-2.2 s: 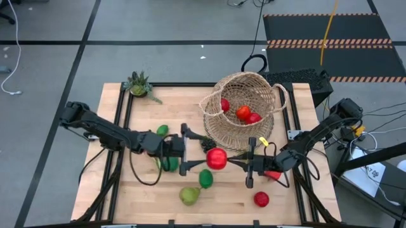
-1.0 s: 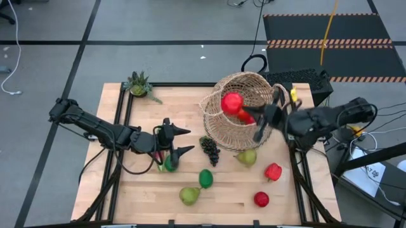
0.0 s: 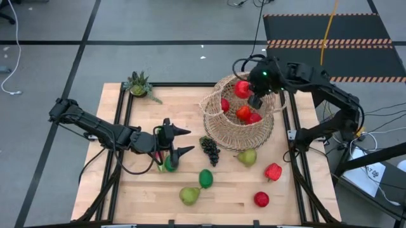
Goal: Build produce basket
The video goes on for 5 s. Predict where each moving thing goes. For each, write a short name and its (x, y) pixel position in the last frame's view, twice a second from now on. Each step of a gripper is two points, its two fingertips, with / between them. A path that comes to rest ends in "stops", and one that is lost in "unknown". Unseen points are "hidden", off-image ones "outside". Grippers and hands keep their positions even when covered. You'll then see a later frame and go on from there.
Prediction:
red apple: (243, 89) (241, 92) (240, 94) (235, 94) (228, 92) stops
robot's left gripper: (191, 132)/(195, 147) (191, 133)/(195, 147) (191, 133)/(195, 147) (191, 133)/(195, 147) (191, 133)/(195, 147) (191, 137)/(193, 152) (190, 148)/(191, 162) (183, 168)/(180, 177) (164, 163)/(161, 171) (162, 160)/(156, 173) (162, 161)/(157, 172)
robot's right gripper: (249, 89)/(249, 88) (247, 88)/(247, 88) (243, 93)/(243, 93) (243, 94)/(245, 91) (241, 102)/(245, 95) (248, 133)/(250, 124) (241, 171)/(240, 162) (244, 176)/(242, 167) stops

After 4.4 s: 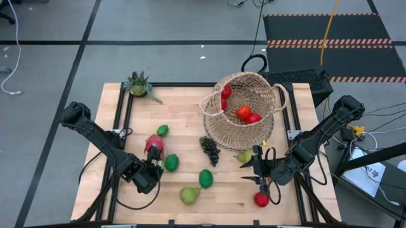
pink dragon fruit: (155, 148) (154, 148) (154, 148) (157, 148) (172, 144) (188, 140) (199, 138) (205, 137) (205, 135) (205, 132) (208, 129)
green lime: (171, 163) (171, 163) (171, 163) (173, 163) (182, 165) (190, 168) (195, 169) stops
robot's left gripper: (162, 159)/(156, 172) (162, 160)/(156, 173) (163, 165)/(160, 169) (165, 167)/(164, 168) (176, 158)/(176, 160) (194, 142)/(194, 143) (207, 136)/(207, 137) (211, 133)/(211, 135) (211, 134)/(211, 136) (211, 136)/(211, 139) (200, 123)/(205, 138)
robot's right gripper: (241, 177)/(240, 168) (241, 177)/(240, 168) (241, 177)/(240, 168) (241, 176)/(240, 167) (239, 171)/(239, 162) (236, 159)/(237, 150) (227, 149)/(229, 140) (216, 148)/(219, 134) (204, 139)/(207, 130) (204, 134)/(205, 133) (207, 132)/(207, 130)

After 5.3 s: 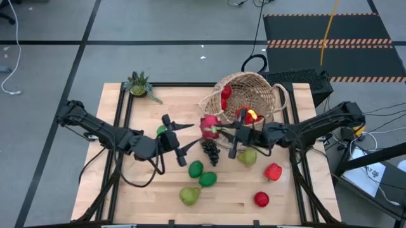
pink dragon fruit: (210, 127) (227, 102) (236, 93) (238, 94) (239, 95) (241, 96) (237, 100) stops
robot's left gripper: (195, 124)/(200, 138) (196, 126)/(199, 136) (197, 130)/(199, 139) (197, 131)/(199, 139) (197, 131)/(199, 139) (197, 131)/(199, 139) (197, 131)/(199, 139) (197, 131)/(199, 139) (200, 137)/(202, 146) (223, 151)/(224, 160) (211, 155)/(211, 163)
robot's right gripper: (214, 127)/(214, 125) (230, 100)/(231, 98) (236, 88)/(236, 87) (237, 87)/(238, 86) (236, 89)/(237, 88) (238, 91)/(239, 89) (240, 89)/(246, 82) (242, 107)/(247, 98) (245, 137)/(246, 127) (250, 149)/(249, 138) (245, 148)/(245, 137)

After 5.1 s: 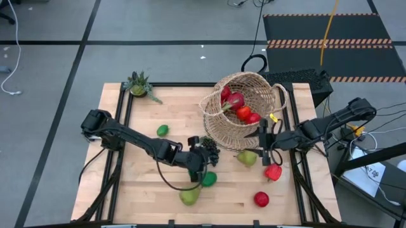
green pear: (189, 196) (189, 196) (189, 196) (190, 191) (188, 189) hidden (185, 186) (182, 185) stops
robot's left gripper: (209, 155)/(209, 163) (202, 180)/(202, 188) (189, 201)/(189, 209) (178, 195)/(179, 202) (201, 196)/(201, 201) (206, 191)/(203, 203) (199, 190)/(197, 200) (196, 187)/(195, 198) (200, 189)/(199, 201) (211, 190)/(210, 202) (197, 184)/(197, 196)
robot's right gripper: (244, 149)/(244, 138) (240, 152)/(239, 141) (239, 152)/(238, 141) (240, 157)/(238, 146) (240, 158)/(238, 147) (240, 158)/(238, 147) (240, 158)/(239, 147) (244, 162)/(242, 152) (255, 178)/(252, 167) (267, 189)/(262, 179) (264, 188)/(260, 178)

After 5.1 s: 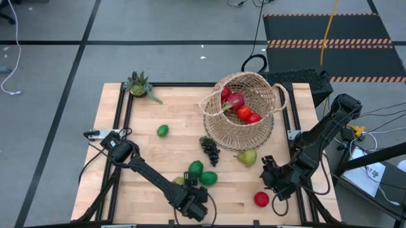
green pear: (181, 185) (181, 185) (181, 185) (181, 185) (188, 175) (211, 168) (222, 166) (229, 164) (230, 165) (232, 166) (224, 180)
robot's left gripper: (195, 185)/(194, 196) (190, 181)/(188, 191) (190, 185)/(188, 190) (193, 186)/(192, 192) (200, 178)/(199, 185) (224, 164)/(224, 172) (239, 158)/(238, 167) (242, 162)/(241, 171) stops
robot's right gripper: (264, 188)/(260, 178) (264, 188)/(260, 178) (260, 189)/(256, 179) (255, 191)/(250, 181) (243, 186)/(241, 174) (231, 170)/(231, 158) (229, 168)/(229, 152) (229, 174)/(228, 153) (231, 179)/(228, 157) (231, 178)/(228, 156) (230, 176)/(228, 159)

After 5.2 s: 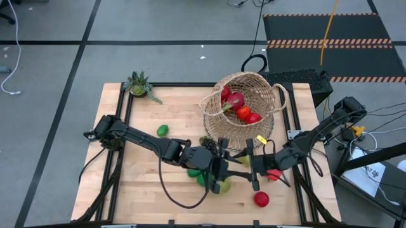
green pear: (221, 185) (215, 207) (213, 213) (213, 213) (213, 213) (220, 189) (222, 180) (222, 179) (222, 179) (225, 182) (226, 183)
robot's left gripper: (243, 163)/(241, 171) (228, 169)/(226, 178) (219, 171)/(217, 179) (207, 189)/(206, 198) (208, 219)/(206, 227) (216, 203)/(216, 211) (221, 192)/(221, 199) (219, 181)/(220, 188) (217, 173)/(217, 180) (216, 164)/(216, 171) (215, 167)/(216, 174)
robot's right gripper: (229, 173)/(228, 160) (232, 174)/(230, 162) (231, 187)/(228, 174) (228, 209)/(223, 192) (228, 220)/(222, 204) (227, 217)/(222, 201) (227, 195)/(227, 179) (231, 194)/(230, 179) (232, 194)/(229, 179) (236, 202)/(231, 188) (241, 197)/(240, 183)

